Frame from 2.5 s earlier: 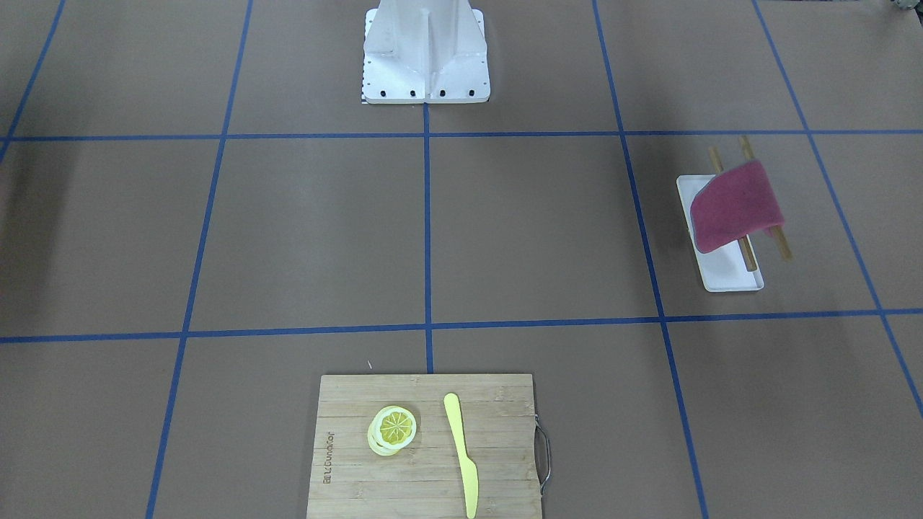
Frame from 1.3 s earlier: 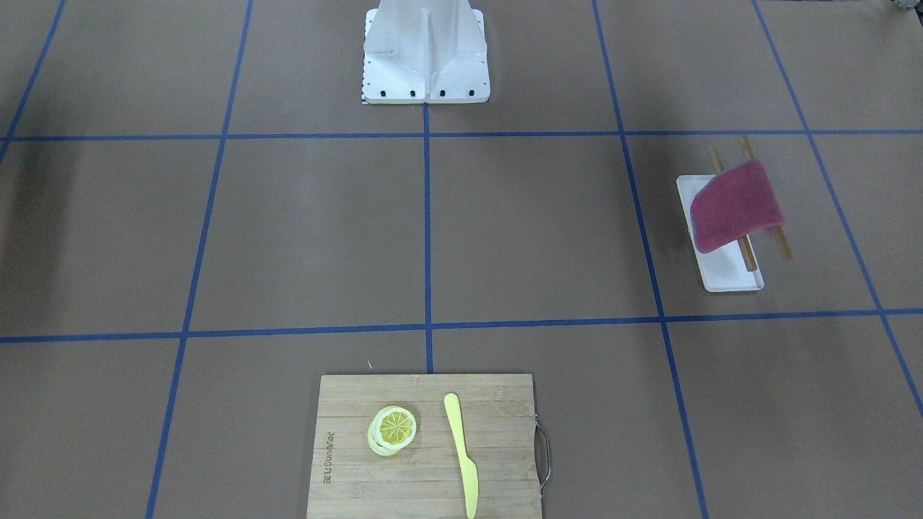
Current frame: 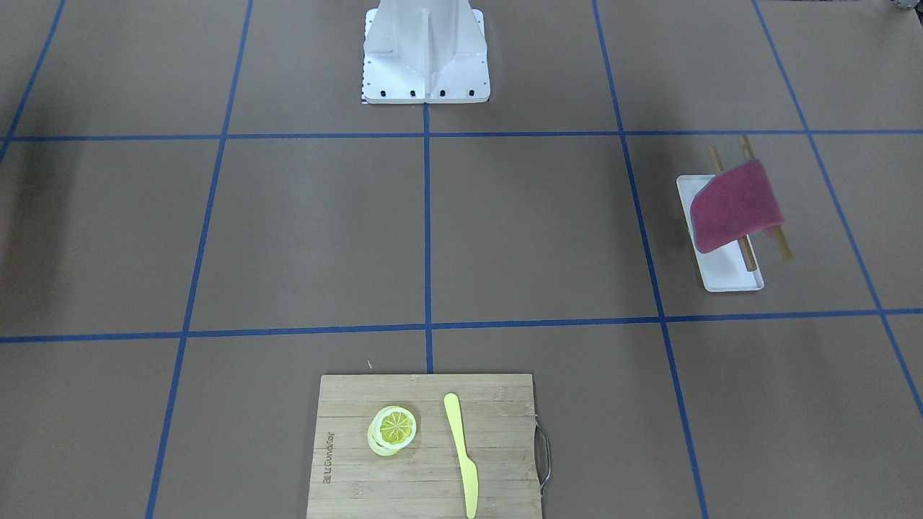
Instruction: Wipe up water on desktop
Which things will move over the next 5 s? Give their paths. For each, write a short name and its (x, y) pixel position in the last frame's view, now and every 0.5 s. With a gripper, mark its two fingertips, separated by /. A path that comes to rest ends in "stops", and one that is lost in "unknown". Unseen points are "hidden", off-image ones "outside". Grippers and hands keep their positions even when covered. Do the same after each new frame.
pink cloth: (736, 206) (736, 206) (736, 206) (736, 206) (736, 206) (736, 206) (736, 206) (736, 206) (736, 206) (738, 206) (676, 204)
robot's left gripper: outside outside outside outside/(922, 191) (868, 195)/(822, 193) (814, 195)/(773, 192) (798, 202)/(764, 200) (787, 206)/(757, 204) (776, 207)/(762, 206) (769, 205)/(768, 205) (752, 186)/(751, 186)

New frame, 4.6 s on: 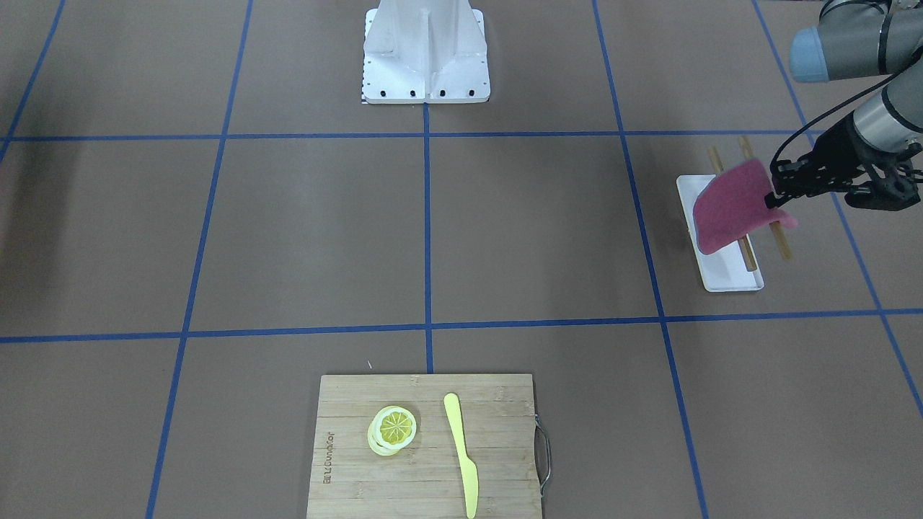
pink cloth: (738, 206) (660, 204) (581, 201) (503, 199) (432, 202) (362, 206) (320, 207) (315, 206) (311, 204) stops
robot's left gripper: (768, 204)/(767, 204) (746, 185)/(745, 185) (659, 187)/(658, 187) (519, 182)/(519, 181) (376, 184)/(375, 185) (321, 185)/(320, 185) (319, 188)/(317, 188) (314, 182)/(313, 182) (309, 175)/(307, 175) (309, 175)/(307, 175) (321, 178)/(302, 179)
robot's right gripper: outside outside outside (39, 159)/outside (195, 153)/(133, 192) (290, 138)/(229, 179) (324, 132)/(264, 171) (327, 131)/(268, 169) (326, 138)/(284, 165) (311, 151)/(308, 153) (308, 148)/(304, 151)

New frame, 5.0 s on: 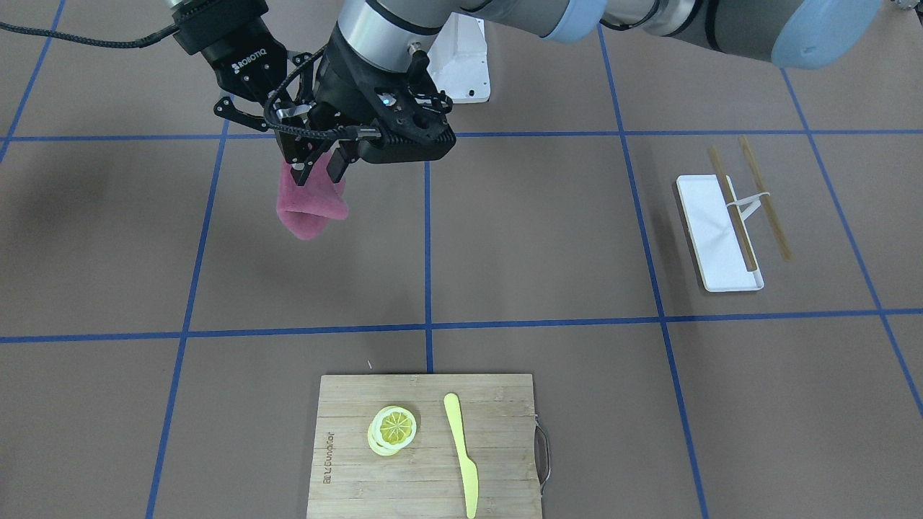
pink cloth: (310, 198) (224, 194) (170, 195) (182, 206) (194, 217) (258, 207) (313, 195) (241, 201) (192, 204) (236, 202) (281, 201)
robot's left gripper: (323, 178)/(301, 180) (454, 180)/(390, 185) (619, 186)/(569, 188) (718, 203)/(669, 202) (765, 211)/(716, 210) (773, 211)/(724, 209) (813, 210)/(762, 205) outside/(868, 209) outside stops
robot's right gripper: (308, 148)/(304, 150) (265, 136)/(261, 138) (107, 178)/(102, 179) (90, 202)/(86, 203) (203, 192)/(200, 192) (300, 169)/(298, 169) (324, 171)/(322, 172) (216, 180)/(213, 181) (183, 179)/(180, 179) (255, 177)/(252, 178) (325, 167)/(323, 167)

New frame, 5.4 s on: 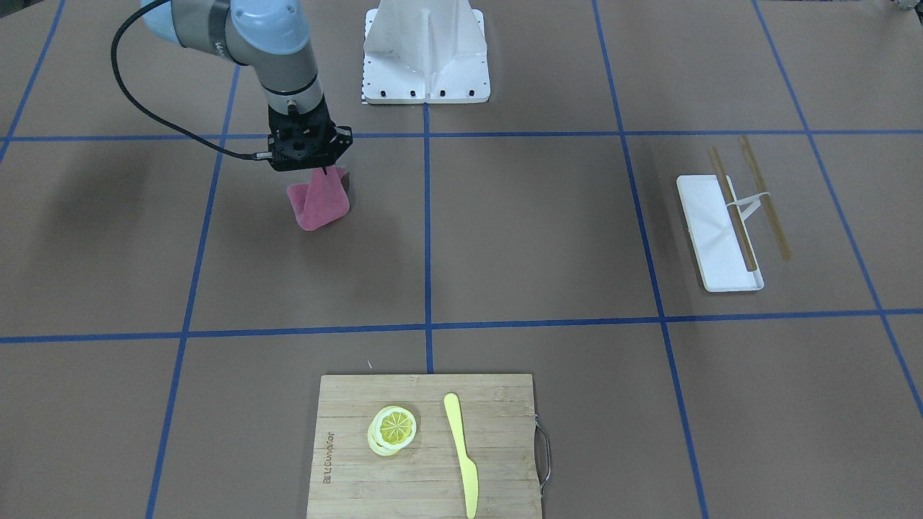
pink cloth: (320, 199) (198, 193) (75, 187) (13, 185) hidden hidden hidden hidden hidden hidden hidden
robot's right gripper: (323, 171)/(321, 171) (231, 173)/(228, 174) (87, 164)/(83, 165) outside outside outside outside outside outside outside outside

